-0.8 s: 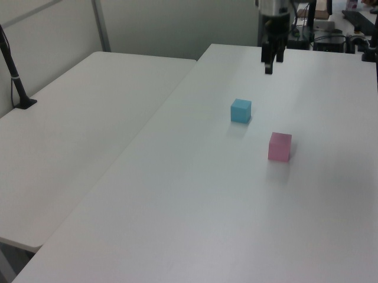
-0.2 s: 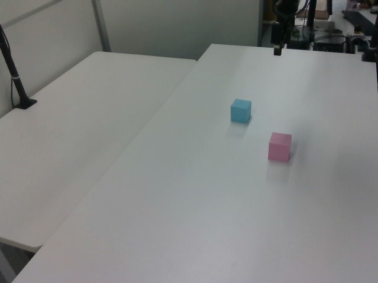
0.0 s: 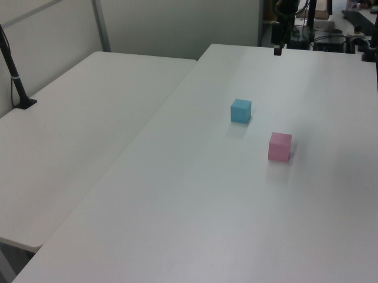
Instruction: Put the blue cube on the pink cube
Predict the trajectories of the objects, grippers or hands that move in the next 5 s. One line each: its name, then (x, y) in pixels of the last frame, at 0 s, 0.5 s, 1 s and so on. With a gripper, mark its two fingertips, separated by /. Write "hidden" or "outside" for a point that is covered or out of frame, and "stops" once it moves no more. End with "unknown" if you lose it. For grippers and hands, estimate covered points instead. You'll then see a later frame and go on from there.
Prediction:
blue cube: (241, 111) (241, 111) (241, 111) (241, 111) (241, 111) (241, 111) (241, 111) (241, 111) (241, 111) (247, 99) (259, 85)
gripper: (287, 44)/(278, 55) (286, 45)/(278, 56) (287, 42)/(278, 53) (286, 42)/(277, 53) (286, 42)/(277, 53) (285, 35)/(275, 46) (270, 48)/(260, 59) (257, 77)/(248, 89) (248, 100)/(240, 113) (244, 104)/(239, 112) (262, 81)/(259, 88)

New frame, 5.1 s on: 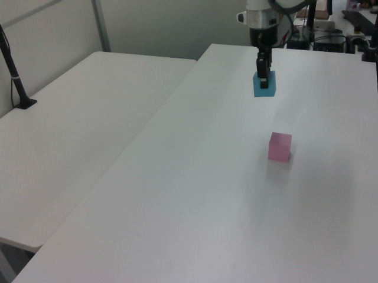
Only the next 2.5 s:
blue cube: (265, 84) (283, 111) (278, 125) (279, 127) stops
gripper: (266, 80)/(264, 88) (285, 106)/(285, 115) (280, 120)/(279, 130) (281, 123)/(278, 134) (283, 121)/(278, 134) (284, 74)/(278, 87)

